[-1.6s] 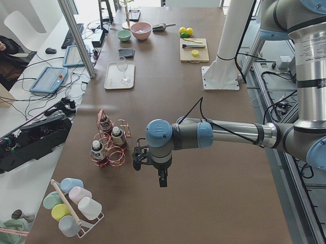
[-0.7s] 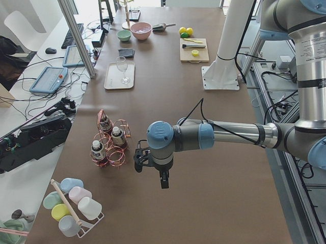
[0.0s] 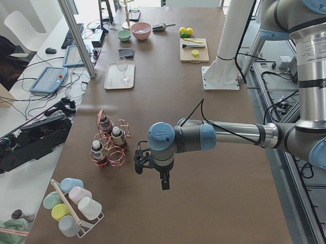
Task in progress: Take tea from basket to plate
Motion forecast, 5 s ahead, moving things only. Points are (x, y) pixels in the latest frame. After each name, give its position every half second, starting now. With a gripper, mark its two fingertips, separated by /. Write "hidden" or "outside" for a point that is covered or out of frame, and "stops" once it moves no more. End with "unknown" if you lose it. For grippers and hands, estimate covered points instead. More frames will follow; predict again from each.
copper wire basket: (111, 142) (111, 142) (111, 142) (111, 142) (111, 142) (111, 142) (111, 142) (111, 142) (113, 140) (121, 129) (137, 106)
tea bottle with white cap: (105, 125) hidden hidden hidden (105, 125) (105, 125) (105, 125) (105, 125) (107, 123) (114, 112) (129, 91)
tea bottle with white cap: (99, 154) (99, 154) (99, 154) (99, 154) (99, 154) (99, 154) (99, 154) (99, 153) (102, 151) (111, 140) (127, 117)
tea bottle with white cap: (119, 139) (119, 139) (119, 139) (119, 139) (119, 139) (119, 139) (119, 139) (119, 139) (122, 135) (130, 124) (144, 103)
robot's left gripper: (166, 185)/(164, 166) (159, 178)/(150, 160) (139, 159)/(123, 148) (110, 132)/(93, 125) (103, 129)/(86, 124) (105, 125)/(87, 123) (110, 122)/(92, 121) (110, 123)/(98, 122) (107, 122)/(103, 122) (109, 110)/(104, 110) (130, 82)/(126, 83)

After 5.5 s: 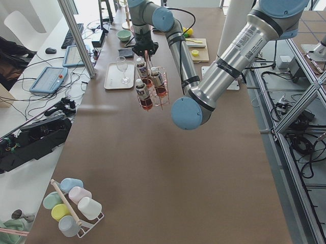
copper wire basket: (152, 84) (169, 71) (169, 64) (166, 64) (167, 67) (167, 67) (167, 68) (169, 68) (171, 68) (170, 66) (171, 65)
tea bottle with white cap: (143, 70) (162, 61) (161, 53) (157, 52) (157, 56) (158, 57) (159, 58) (161, 58) (162, 58) (164, 56) (166, 55)
tea bottle with white cap: (143, 95) (163, 80) (163, 71) (160, 71) (160, 75) (160, 76) (161, 76) (165, 75) (167, 74) (165, 73) (165, 72)
tea bottle with white cap: (158, 82) (175, 68) (175, 61) (171, 61) (172, 64) (172, 65) (172, 66) (174, 64) stops
robot's left gripper: (150, 60)/(146, 61) (169, 49)/(166, 50) (174, 41)/(170, 42) (171, 39)/(167, 40) (168, 45)/(165, 46) (171, 47)/(168, 48) (170, 47)/(167, 48) (171, 47)/(168, 48) (172, 46)/(169, 47) (173, 44)/(170, 45) (175, 44)/(172, 44)
robot's right gripper: (165, 5)/(166, 1) (166, 6)/(167, 1) (166, 6)/(167, 2) (166, 6)/(167, 2) (166, 6)/(167, 2) (164, 6)/(164, 2) (159, 8)/(157, 5) (158, 11)/(155, 10) (158, 15)/(153, 15) (160, 23)/(153, 23) (161, 27)/(153, 28)

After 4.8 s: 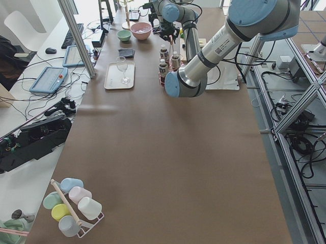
copper wire basket: (170, 65) (173, 65) (176, 64) (179, 64) (179, 64) (180, 64) stops
tea bottle with white cap: (165, 55) (167, 55) (170, 54) (172, 54) (172, 54) (172, 54) (173, 54) (174, 54) (175, 54) stops
tea bottle with white cap: (164, 72) (166, 71) (169, 71) (172, 70) (172, 70) (173, 70) (174, 70) stops
tea bottle with white cap: (176, 64) (179, 63) (181, 62) (184, 61) (184, 62) (184, 62) (185, 62) stops
robot's left gripper: (174, 44)/(171, 44) (176, 43)/(173, 44) (178, 43)/(175, 43) (180, 42)/(177, 43) (182, 42)/(179, 43) (183, 42)/(180, 43) (185, 42)/(182, 43) stops
robot's right gripper: (161, 27)/(153, 27) (163, 28)/(154, 29) (166, 27)/(156, 28) (168, 32)/(158, 33) (171, 39)/(160, 39) (174, 43)/(163, 43) (175, 46)/(164, 46) (177, 47)/(166, 47) (179, 48)/(169, 47) stops

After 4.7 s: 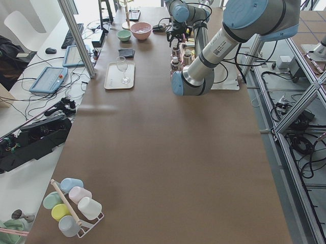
copper wire basket: (182, 63) (182, 63) (182, 63) (182, 63) (181, 63) (177, 64) (172, 66) (167, 69) (160, 79) (151, 93) (134, 123)
tea bottle with white cap: (176, 54) (176, 51) (176, 48) (170, 40) (164, 32) (152, 34) (140, 37) (128, 39) (123, 44) (120, 50) (121, 60)
tea bottle with white cap: (175, 69) (175, 69) (176, 69) (175, 68) (174, 68) (169, 71) (164, 74) (159, 77) (151, 89) (141, 104) (120, 134)
tea bottle with white cap: (187, 61) (187, 61) (187, 61) (187, 61) (188, 61) (183, 63) (178, 65) (173, 67) (165, 77) (156, 91) (140, 121)
robot's left gripper: (187, 42)/(184, 42) (187, 42)/(184, 42) (187, 42)/(184, 43) (187, 42)/(184, 42) (187, 42)/(184, 42) (186, 41)/(183, 42) (178, 42)/(175, 43) (171, 50)/(168, 51) (160, 65)/(157, 65) (136, 86)/(132, 87) (122, 108)/(118, 108)
robot's right gripper: (178, 48)/(170, 47) (177, 47)/(173, 46) (177, 42)/(173, 42) (174, 33)/(170, 33) (164, 21)/(161, 21) (155, 20)/(151, 20) (140, 25)/(137, 24) (125, 29)/(122, 28) (118, 37)/(116, 35) (119, 43)/(117, 40) (120, 46)/(118, 44)

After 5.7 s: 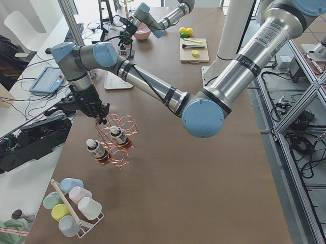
copper wire basket: (115, 140) (102, 148) (98, 150) stops
tea bottle with white cap: (98, 151) (86, 159) (82, 162) (83, 163) (85, 164) (83, 163) stops
tea bottle with white cap: (121, 137) (109, 144) (105, 147) (106, 148) (107, 148) (105, 148) stops
robot's left gripper: (106, 124)/(102, 124) (98, 131)/(93, 131) (95, 135)/(90, 135) (95, 136)/(91, 136) (102, 137)/(88, 137) (103, 136)/(84, 136) (117, 128)/(98, 126) (151, 127)/(134, 120) (167, 141)/(156, 128) (172, 157)/(166, 140) (173, 155)/(166, 138)
robot's right gripper: (121, 49)/(119, 47) (125, 50)/(119, 44) (127, 48)/(120, 43) (134, 30)/(127, 27) (143, 14)/(137, 13) (150, 7)/(149, 5) (156, 4)/(156, 0) (157, 6)/(158, 1) (156, 8)/(157, 3) stops

